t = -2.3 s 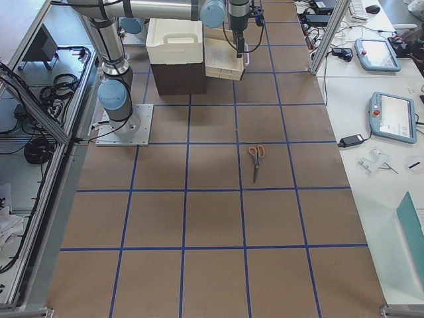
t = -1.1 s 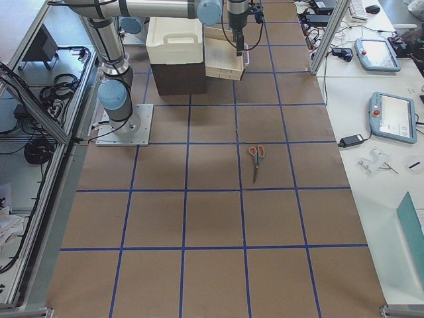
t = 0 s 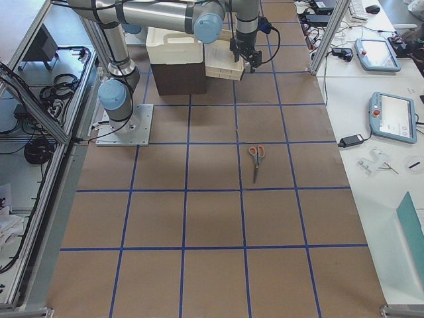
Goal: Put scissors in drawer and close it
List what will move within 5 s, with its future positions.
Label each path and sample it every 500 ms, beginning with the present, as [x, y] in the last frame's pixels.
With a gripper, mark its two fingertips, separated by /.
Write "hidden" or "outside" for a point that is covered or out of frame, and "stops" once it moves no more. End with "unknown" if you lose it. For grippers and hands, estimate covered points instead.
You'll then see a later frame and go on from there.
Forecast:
orange-handled scissors: [256, 161] [256, 161] [256, 161] [256, 161] [256, 161] [256, 161] [256, 161] [258, 160] [261, 157] [265, 139] [259, 110]
robot's right gripper: [238, 62]/[252, 72] [246, 86]/[265, 93] [254, 114]/[275, 118] [257, 136]/[277, 138] [251, 152]/[271, 154] [249, 158]/[268, 160] [248, 161]/[266, 162] [253, 162]/[261, 163] [256, 158]/[263, 158] [261, 141]/[268, 141] [256, 110]/[264, 110]

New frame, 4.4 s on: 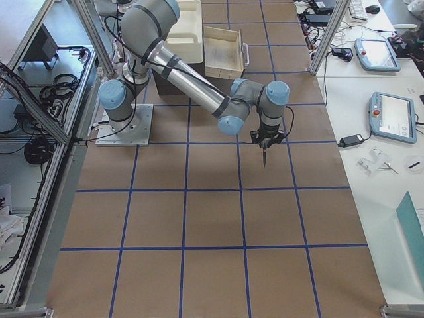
orange-handled scissors: [266, 145] [260, 116] [253, 89] [242, 68] [231, 48] [226, 44] [223, 46] [221, 50] stops
robot's right gripper: [260, 146]/[268, 146] [257, 117]/[265, 117] [249, 86]/[257, 86] [237, 57]/[244, 58] [227, 46]/[234, 46] [220, 43]/[227, 44] [218, 46]/[225, 47] [218, 50]/[224, 51] [217, 53]/[223, 54] stops

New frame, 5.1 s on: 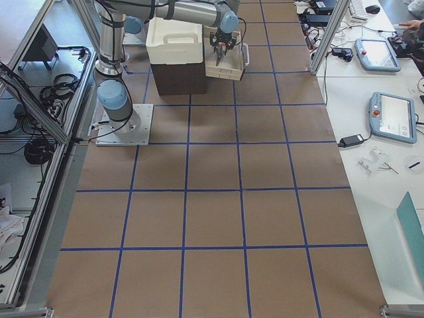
robot's left gripper: outside outside outside outside/[227, 6] [236, 10]/[237, 20] [249, 27]/[250, 36] [256, 40]/[256, 50] [258, 49]/[259, 59] [256, 56]/[257, 66] [251, 58]/[252, 69] [249, 57]/[250, 68]
robot's right gripper: [214, 52]/[224, 54] [219, 42]/[234, 46] [232, 37]/[243, 46] [239, 38]/[246, 50] [240, 40]/[245, 52] [234, 44]/[239, 55] [233, 41]/[237, 53] stops

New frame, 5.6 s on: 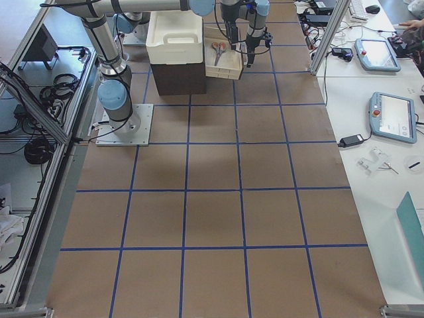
wooden drawer with white handle: [223, 53] [221, 52] [218, 52] [215, 51] [211, 51] [206, 51] [201, 50] [195, 50] [189, 50] stops
robot's left gripper: [248, 55]/[249, 66] [246, 52]/[246, 63] [243, 50]/[243, 61] [240, 49]/[241, 60] [237, 47]/[237, 58] [233, 46]/[233, 57] [228, 44]/[227, 55] [220, 43]/[219, 54] [215, 39]/[214, 51] [214, 38]/[213, 49] [227, 28]/[227, 39]

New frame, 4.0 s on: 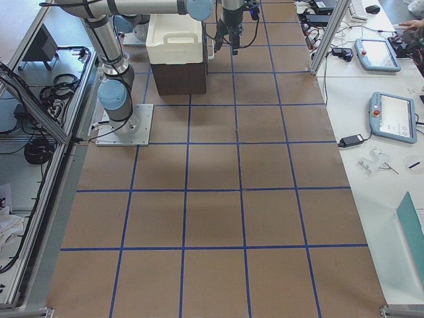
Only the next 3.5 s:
robot's left gripper: [215, 39]/[214, 51] [214, 38]/[213, 49] [227, 29]/[227, 40] [231, 6]/[232, 17] outside/[225, 6] outside outside outside

